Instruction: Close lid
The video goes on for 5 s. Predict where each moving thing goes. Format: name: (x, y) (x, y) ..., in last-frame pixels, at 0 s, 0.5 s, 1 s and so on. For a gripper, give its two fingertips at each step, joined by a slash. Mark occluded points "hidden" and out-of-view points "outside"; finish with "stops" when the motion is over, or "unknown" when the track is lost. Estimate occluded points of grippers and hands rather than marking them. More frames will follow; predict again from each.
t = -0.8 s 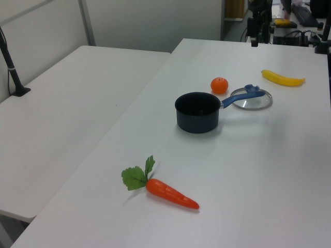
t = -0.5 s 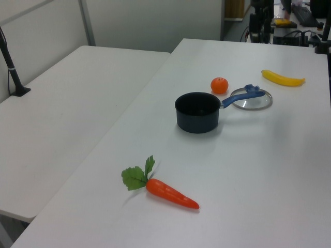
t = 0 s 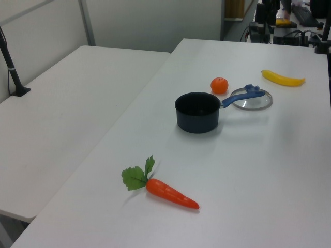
glass lid with blue knob: (251, 98) (251, 98) (251, 98) (251, 98) (251, 98) (251, 98) (252, 97) (253, 93) (251, 73) (233, 74) (218, 92)
gripper: (272, 25)/(262, 34) (278, 24)/(266, 31) (283, 35)/(272, 42) (272, 61)/(262, 69) (264, 73)/(255, 82) (258, 82)/(250, 92) (256, 87)/(250, 95) (255, 87)/(250, 93) (260, 63)/(253, 67) (238, 64)/(230, 69) (222, 83)/(212, 89)

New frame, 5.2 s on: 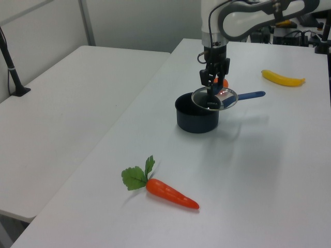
glass lid with blue knob: (215, 98) (203, 100) (199, 99) (198, 100) (199, 102) (199, 103) stops
gripper: (220, 88)/(210, 93) (209, 91)/(199, 95) (206, 91)/(195, 95) (205, 91)/(194, 95) (205, 93)/(194, 97) (205, 94)/(194, 99) (209, 96)/(196, 102) (211, 98)/(200, 103) (213, 88)/(196, 96) (233, 53)/(222, 60) (257, 33)/(247, 39)

